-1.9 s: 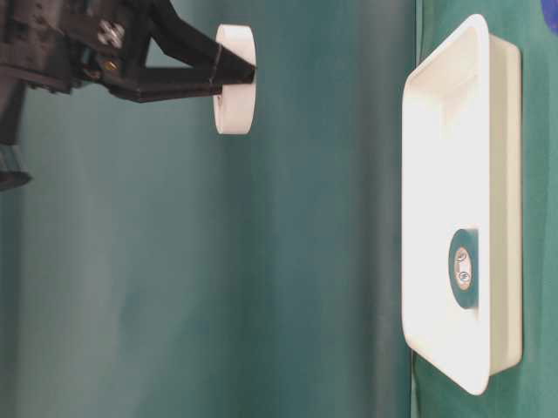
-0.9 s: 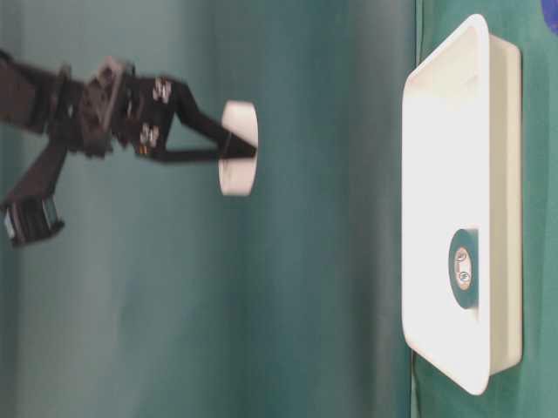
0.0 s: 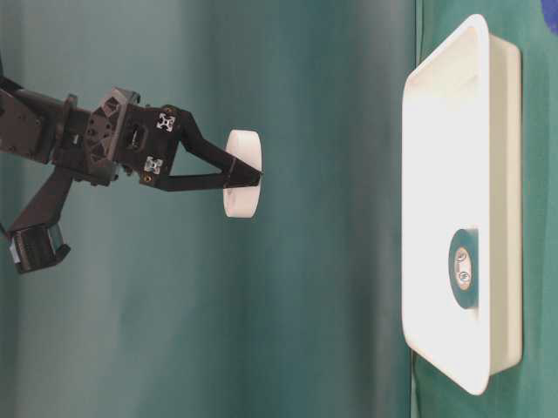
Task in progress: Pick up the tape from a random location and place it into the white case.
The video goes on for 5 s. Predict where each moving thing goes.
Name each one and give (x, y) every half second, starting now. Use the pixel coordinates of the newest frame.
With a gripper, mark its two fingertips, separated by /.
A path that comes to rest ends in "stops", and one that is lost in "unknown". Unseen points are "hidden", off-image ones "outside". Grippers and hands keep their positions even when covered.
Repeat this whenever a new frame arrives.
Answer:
white tape roll: (242, 174) (275, 174) (356, 172) (408, 173) (439, 175) (464, 177) stops
right gripper: (261, 179)/(257, 176) (296, 179)/(293, 176) (383, 176)/(379, 174) (438, 177)/(433, 175) (467, 178)/(462, 176) (491, 179)/(486, 177) (454, 180)/(449, 179) (338, 177)/(333, 177) (276, 173)/(272, 172) (276, 174)/(271, 174) (280, 182)/(266, 188)

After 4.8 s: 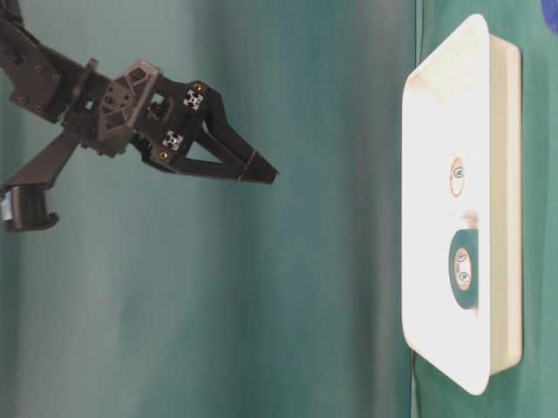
right gripper: (276, 177)/(270, 179) (285, 191)/(260, 202) (280, 169)/(255, 184) (244, 9)/(233, 44) outside outside outside outside outside outside outside

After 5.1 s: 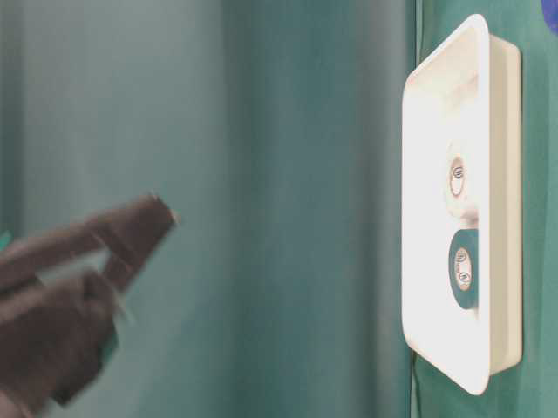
left gripper: (167, 209)/(109, 292) (121, 138)/(38, 210) (202, 169)/(163, 253) (261, 196)/(252, 309) (277, 202)/(278, 316) (437, 218)/(451, 339) outside outside outside outside outside

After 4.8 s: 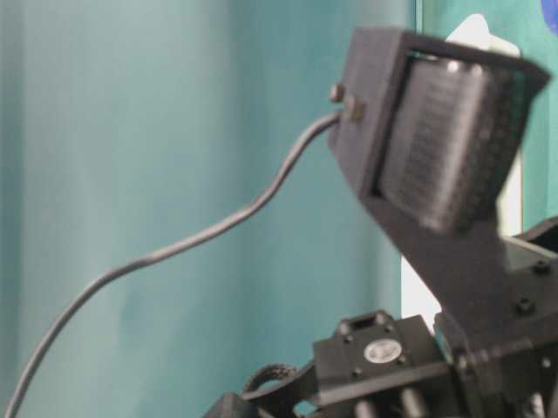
red tape roll: hidden hidden hidden hidden hidden (65, 411) (7, 414) (5, 415) (26, 378) (100, 291) (139, 278)
left gripper: outside outside outside outside outside (139, 361)/(109, 409) (71, 357)/(28, 416) (71, 357)/(26, 416) (97, 316)/(56, 368) (150, 258)/(134, 277) (174, 259)/(167, 267)

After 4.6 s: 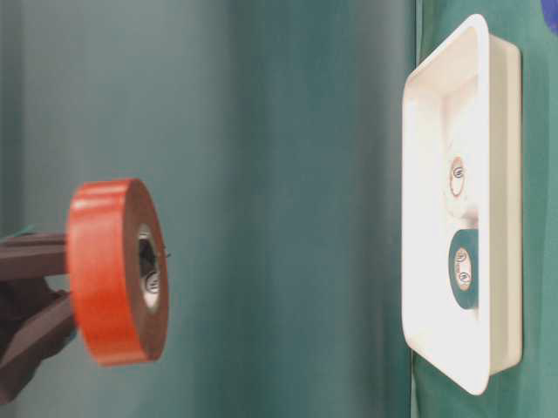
red tape roll: (118, 272) (145, 279) (172, 287) (186, 295) (271, 300) (438, 322) (454, 321) (459, 320) (464, 322) stops
left gripper: (162, 246)/(152, 257) (176, 263)/(170, 270) (191, 279)/(189, 283) (200, 290)/(200, 293) (285, 296)/(286, 300) (452, 319)/(455, 325) (466, 319)/(469, 325) (459, 318)/(469, 326) (448, 317)/(463, 325) (431, 317)/(440, 321) (336, 319)/(344, 322)

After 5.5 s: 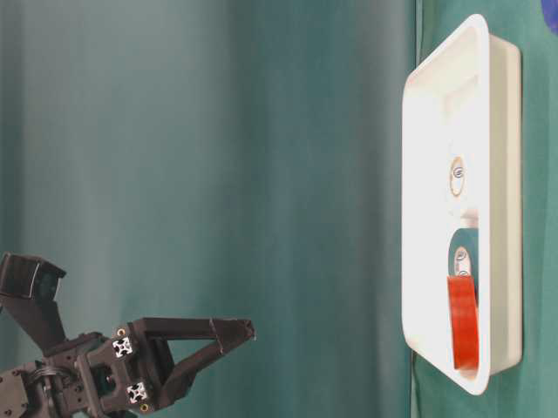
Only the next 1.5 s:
left gripper: (248, 328)/(255, 330) (248, 326)/(254, 329) (250, 322)/(254, 329) (252, 318)/(254, 329)

